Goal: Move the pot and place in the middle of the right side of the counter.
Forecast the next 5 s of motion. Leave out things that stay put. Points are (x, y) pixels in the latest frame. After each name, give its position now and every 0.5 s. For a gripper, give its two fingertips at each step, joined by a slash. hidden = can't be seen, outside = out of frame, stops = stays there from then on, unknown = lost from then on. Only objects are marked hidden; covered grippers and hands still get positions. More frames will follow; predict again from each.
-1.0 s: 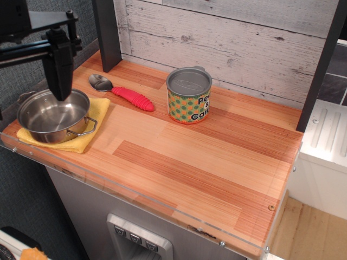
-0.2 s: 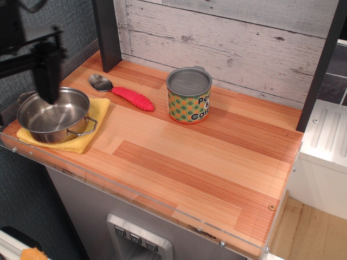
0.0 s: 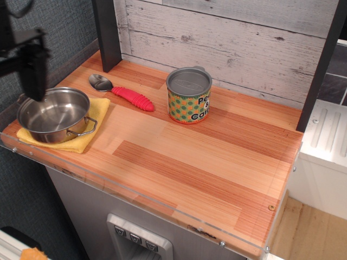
steel pot with two handles: (55, 116) (55, 116) (55, 116) (55, 117) (53, 119) (47, 99) (42, 80) (85, 98) (153, 133) (202, 156) (230, 165)
black robot gripper: (38, 100)/(0, 123) (36, 101)/(6, 126) (43, 114)/(20, 142) (46, 125)/(27, 150) (42, 138)/(34, 151) (36, 118)/(28, 130) (29, 99)/(23, 109) (64, 119)/(56, 130) (124, 152)/(114, 160) (172, 167)/(161, 174) (201, 171)/(189, 177)

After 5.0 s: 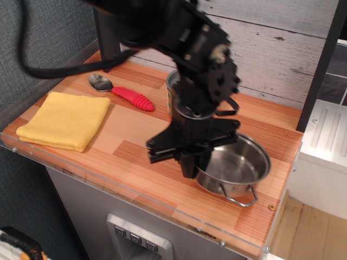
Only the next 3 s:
steel pot with two handles: (230, 165) (236, 160) (238, 158) stops
black robot gripper: (201, 171)/(189, 177) (208, 169)/(195, 174) (213, 171)/(194, 175) (197, 139)/(165, 149) (182, 108)/(136, 123) (132, 90)/(77, 102) (97, 90)/(37, 95)

